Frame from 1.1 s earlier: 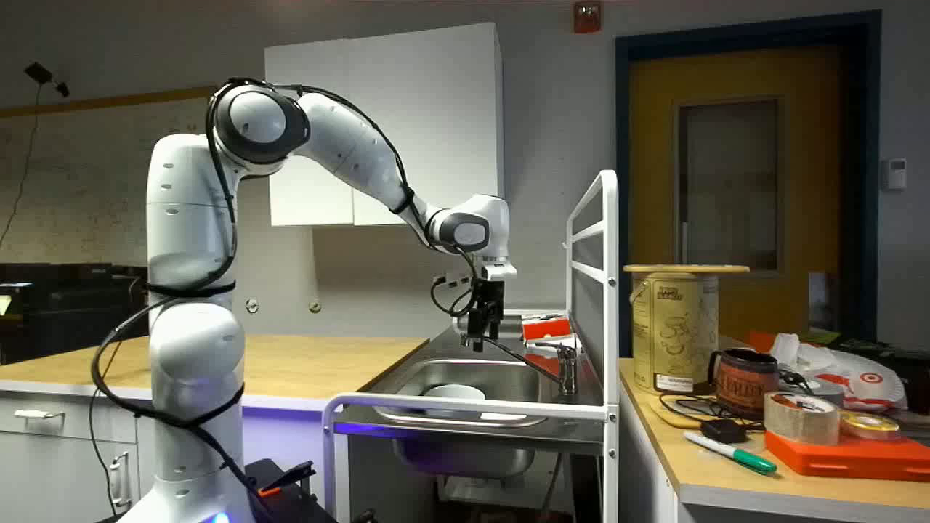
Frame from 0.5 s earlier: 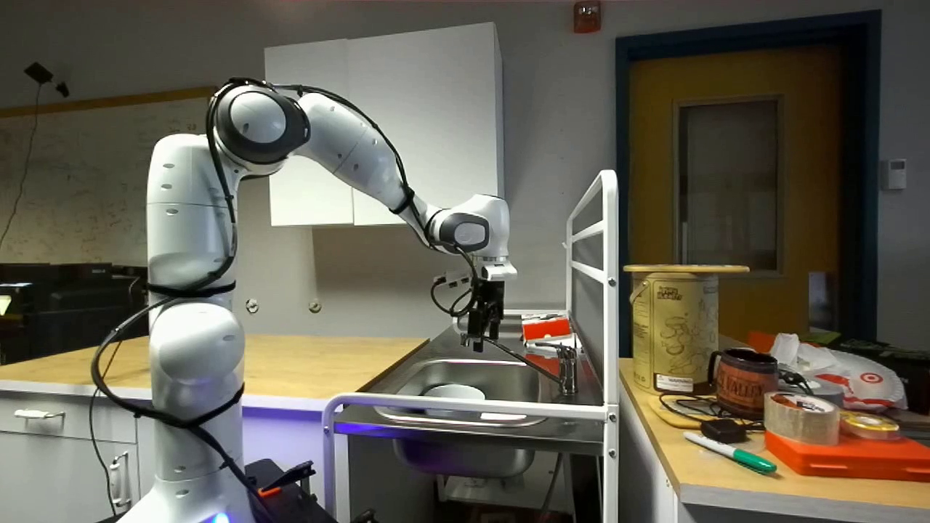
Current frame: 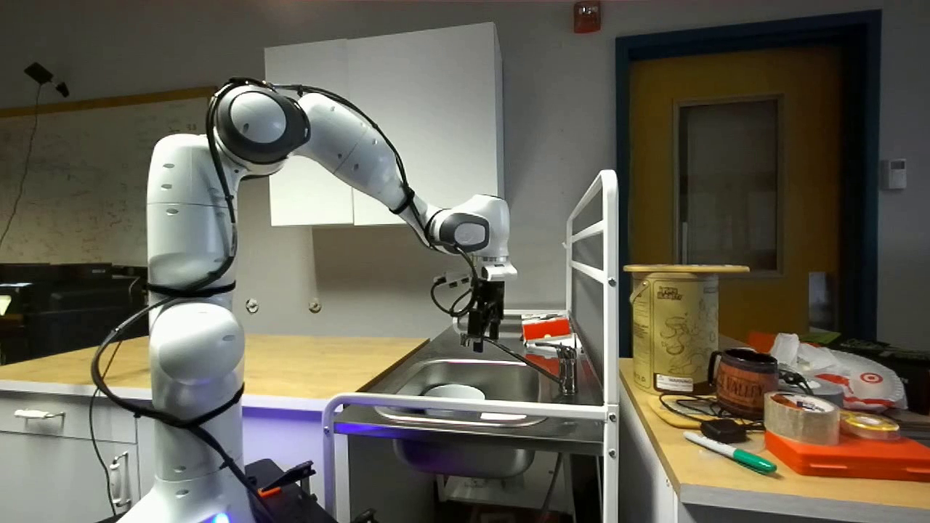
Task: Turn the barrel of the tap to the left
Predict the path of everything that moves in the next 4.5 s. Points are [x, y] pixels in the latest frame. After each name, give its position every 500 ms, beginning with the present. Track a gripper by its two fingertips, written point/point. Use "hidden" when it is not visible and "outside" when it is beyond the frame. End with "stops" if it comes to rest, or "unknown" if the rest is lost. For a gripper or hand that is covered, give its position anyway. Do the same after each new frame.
gripper: [479, 351]/[493, 340] [481, 363]/[496, 351] [484, 365]/[492, 359] [489, 358]/[490, 358] [491, 355]/[492, 354] [492, 350]/[493, 350] [495, 348]/[496, 348] [494, 344]/[501, 343] [492, 334]/[503, 332] unknown

